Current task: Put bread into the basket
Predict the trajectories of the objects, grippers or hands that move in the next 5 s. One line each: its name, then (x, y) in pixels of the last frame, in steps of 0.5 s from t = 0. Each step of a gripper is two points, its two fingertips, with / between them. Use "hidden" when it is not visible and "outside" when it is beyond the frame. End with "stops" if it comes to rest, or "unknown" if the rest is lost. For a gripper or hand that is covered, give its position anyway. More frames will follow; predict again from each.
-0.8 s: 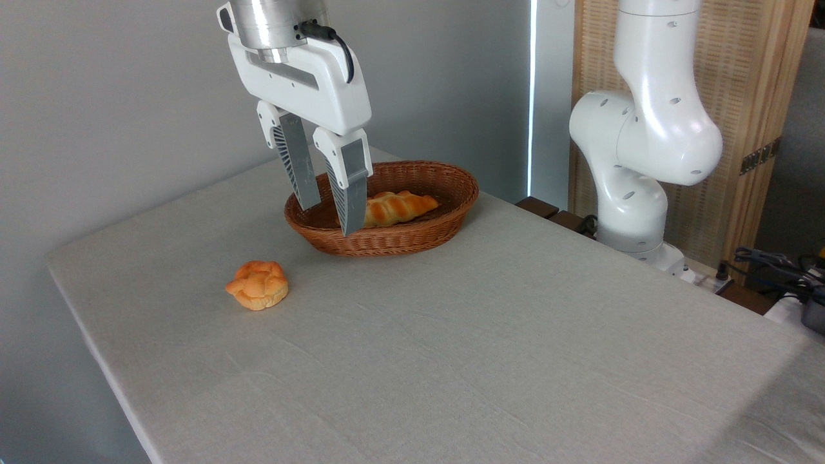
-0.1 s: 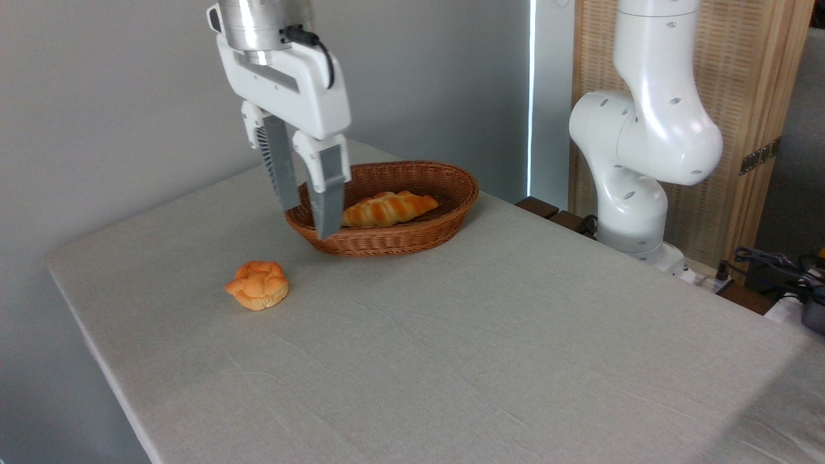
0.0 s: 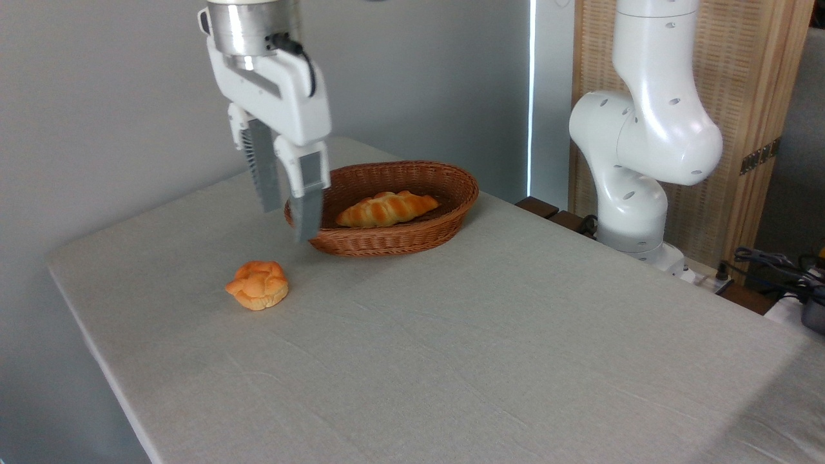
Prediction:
round orange bread roll: (258, 285) (258, 285) (258, 285) (258, 287) (255, 286) (263, 260) (293, 199) (314, 193) (333, 200) (346, 206) (349, 210)
white robot gripper with gray fingers: (307, 240)/(271, 211) (272, 285)/(260, 255) (272, 303)/(262, 272) (268, 295)/(263, 277) (263, 289)/(259, 277) (271, 261)/(267, 250) (301, 198)/(295, 189) (322, 194)/(315, 185) (342, 204)/(334, 195) (350, 209)/(337, 197) (343, 207)/(316, 187)

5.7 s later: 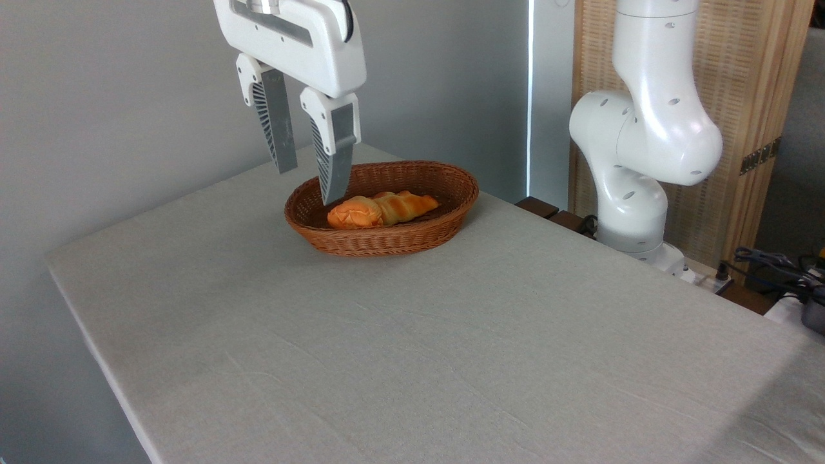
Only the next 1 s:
white robot gripper with gray fingers: (333, 204)/(287, 173) (342, 218)/(298, 189) (352, 233)/(309, 206)

